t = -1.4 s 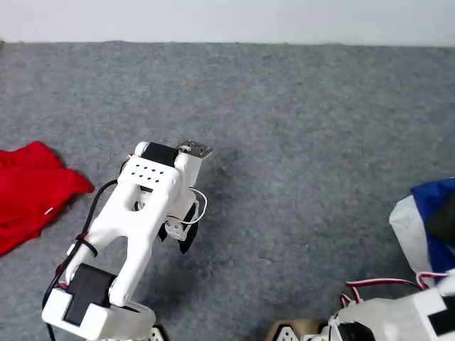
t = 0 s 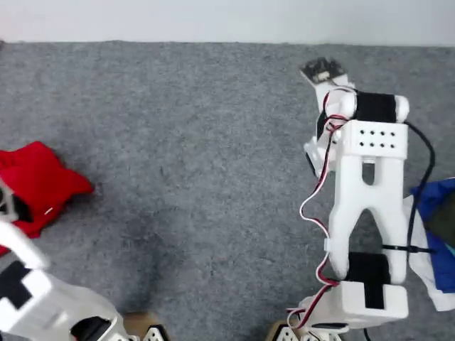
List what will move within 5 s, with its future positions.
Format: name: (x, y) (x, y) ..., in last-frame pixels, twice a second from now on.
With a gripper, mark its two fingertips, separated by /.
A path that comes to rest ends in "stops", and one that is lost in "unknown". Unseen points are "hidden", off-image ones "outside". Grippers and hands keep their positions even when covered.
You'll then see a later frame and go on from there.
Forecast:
red t-shirt: (30, 195) (48, 198) (67, 202) (90, 210) (119, 223) (148, 235) (154, 238) (155, 238) stops
left gripper: (21, 226)/(33, 221) (68, 228)/(80, 223) (114, 230)/(128, 226) (137, 227)/(149, 222) (123, 216)/(132, 209) (109, 205)/(114, 196) (61, 268)/(64, 259) (50, 293)/(53, 285) (50, 296)/(53, 288) (70, 303)/(73, 295) (70, 303)/(73, 295)
right gripper: (316, 176)/(325, 176) (318, 196)/(326, 195) (320, 217)/(328, 214) (314, 230)/(322, 227) (297, 233)/(307, 229) (279, 236)/(291, 231) (229, 253)/(245, 241) (232, 261)/(253, 239) (291, 224)/(299, 220) (308, 223)/(316, 220) (261, 231)/(273, 219)

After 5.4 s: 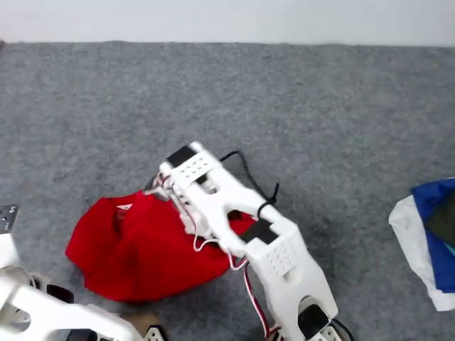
red t-shirt: (158, 238) (221, 234) (264, 232) (275, 233) (286, 234) (288, 234) (288, 234) (288, 234) (288, 235) (288, 236) (281, 231)
left gripper: (70, 303)/(73, 296) (70, 303)/(73, 296) (71, 304)/(75, 296) (75, 306)/(79, 298) (78, 308)/(82, 300) stops
right gripper: (224, 238)/(238, 219) (303, 224)/(312, 217) (331, 219)/(340, 217) (285, 228)/(297, 221) (239, 236)/(255, 224) (234, 232)/(248, 222) (231, 216)/(245, 209) (226, 199)/(241, 195) (228, 205)/(243, 200) (223, 210)/(236, 205) (230, 201)/(237, 198)

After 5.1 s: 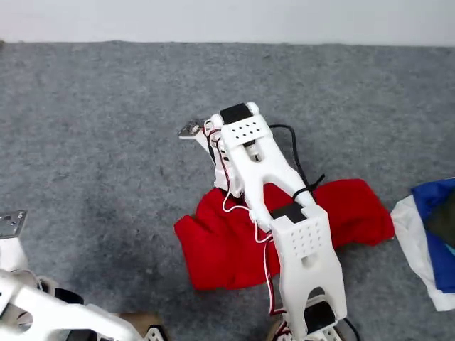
red t-shirt: (277, 229) (277, 229) (293, 185) (309, 141) (313, 149) (314, 150) (314, 150) (314, 150) (312, 150) (240, 133) (217, 129)
left gripper: (79, 308)/(83, 300) (79, 308)/(83, 300) (79, 308)/(83, 300) (79, 308)/(83, 300) (102, 270)/(106, 262) (165, 188)/(169, 181) (218, 147)/(227, 141) (251, 155)/(266, 151) (241, 148)/(248, 146) (129, 113)/(133, 108) (144, 125)/(153, 121)
right gripper: (232, 198)/(240, 195) (235, 202)/(242, 199) (275, 150)/(282, 147) (314, 98)/(321, 96) (314, 117)/(328, 113) (330, 154)/(343, 152) (359, 183)/(371, 183) (398, 200)/(410, 202) (402, 204)/(414, 206) (398, 208)/(410, 210) (395, 209)/(407, 211)

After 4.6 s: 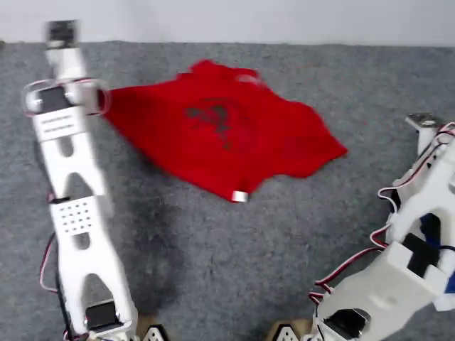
red t-shirt: (222, 129) (215, 129) (209, 129) (204, 130) (200, 130) (196, 131) (177, 142) (173, 145) (176, 146) (189, 152) (203, 158)
left gripper: (102, 105)/(106, 99) (155, 130)/(165, 126) (208, 156)/(225, 154) (196, 166)/(210, 166) (167, 173)/(177, 174) (137, 180)/(144, 182) (99, 218)/(106, 221) (102, 234)/(108, 236) (98, 231)/(105, 233) (81, 220)/(92, 221) (64, 209)/(78, 209)
right gripper: (397, 209)/(409, 211) (395, 209)/(407, 211) (393, 209)/(406, 211) (385, 206)/(398, 209) (375, 203)/(388, 205) (365, 200)/(379, 202) (302, 198)/(319, 195) (258, 225)/(274, 214) (262, 214)/(270, 211) (292, 227)/(300, 225) (322, 239)/(329, 239)

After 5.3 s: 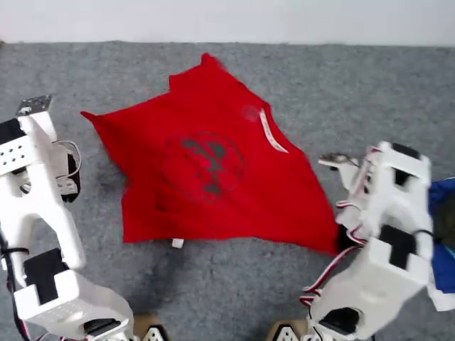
red t-shirt: (210, 162) (239, 178) (237, 178) (237, 178) (237, 178) (237, 178) (237, 178) (232, 180) (222, 182) stops
left gripper: (54, 202)/(70, 202) (57, 212)/(75, 211) (139, 215)/(154, 220) (152, 193)/(169, 198) (161, 196)/(177, 202) (174, 199)/(189, 205) (171, 222)/(180, 227) (127, 235)/(134, 238) (103, 238)/(110, 241) (107, 242)/(114, 243) (116, 246)/(123, 245)
right gripper: (340, 247)/(346, 248) (380, 264)/(387, 266) (368, 245)/(384, 254) (367, 244)/(382, 252) (352, 250)/(365, 259) (352, 250)/(365, 259) (352, 250)/(365, 259) (352, 250)/(365, 259) (347, 250)/(361, 257) (334, 267)/(349, 271) (320, 287)/(337, 288)

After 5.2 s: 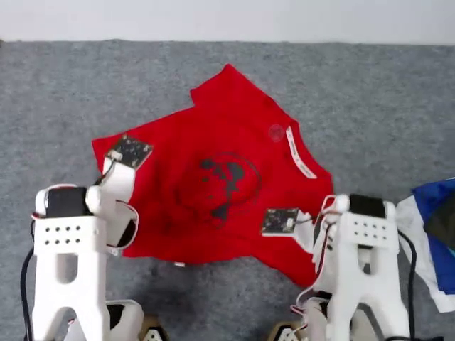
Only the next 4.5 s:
red t-shirt: (220, 182) (221, 183) (222, 184) (219, 180) (213, 171) (207, 161) (203, 156) stops
left gripper: (118, 250)/(124, 248) (118, 250)/(124, 248) (118, 250)/(124, 248) (118, 250)/(124, 248) (116, 228)/(122, 225) (103, 188)/(108, 184) (86, 148)/(93, 143) (75, 139)/(89, 134) (82, 182)/(102, 183) (101, 209)/(121, 213)
right gripper: (317, 294)/(334, 294) (316, 292)/(327, 292) (314, 278)/(321, 279) (314, 234)/(321, 234) (296, 182)/(303, 180) (283, 135)/(290, 133) (283, 115)/(290, 113) (289, 122)/(297, 119) stops

